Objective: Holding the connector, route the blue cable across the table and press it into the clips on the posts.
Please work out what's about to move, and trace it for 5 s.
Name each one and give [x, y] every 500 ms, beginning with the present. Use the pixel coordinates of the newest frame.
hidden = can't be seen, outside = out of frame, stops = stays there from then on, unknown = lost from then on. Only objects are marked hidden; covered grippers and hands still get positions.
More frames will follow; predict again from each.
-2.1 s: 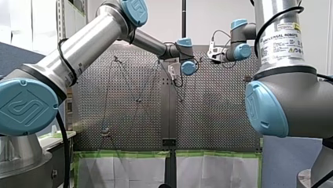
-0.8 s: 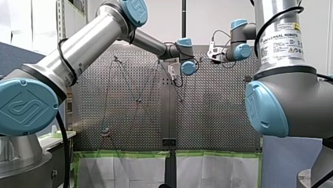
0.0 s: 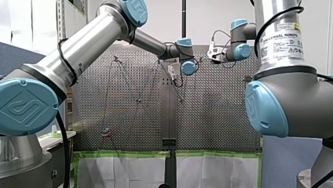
robot's left gripper: [189, 63] [189, 63] [189, 63] [189, 63] [189, 63] [189, 63] [189, 63] [190, 65] [191, 76] stops
robot's right gripper: [213, 60] [213, 60] [213, 60] [213, 60] [213, 60] [213, 60] [213, 60] [213, 60] [213, 60] [209, 67] [209, 67]

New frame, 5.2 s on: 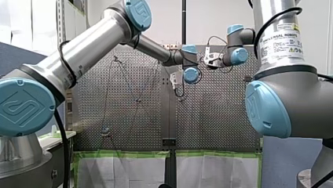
robot's left gripper: [192, 74] [197, 62] [200, 57] [185, 67] [190, 73] [194, 82] [188, 89] [176, 94] [161, 100] [153, 107] [157, 111]
robot's right gripper: [209, 66] [211, 59] [211, 61] [211, 61] [210, 60] [210, 60] [210, 60] [210, 60] [211, 60] stops

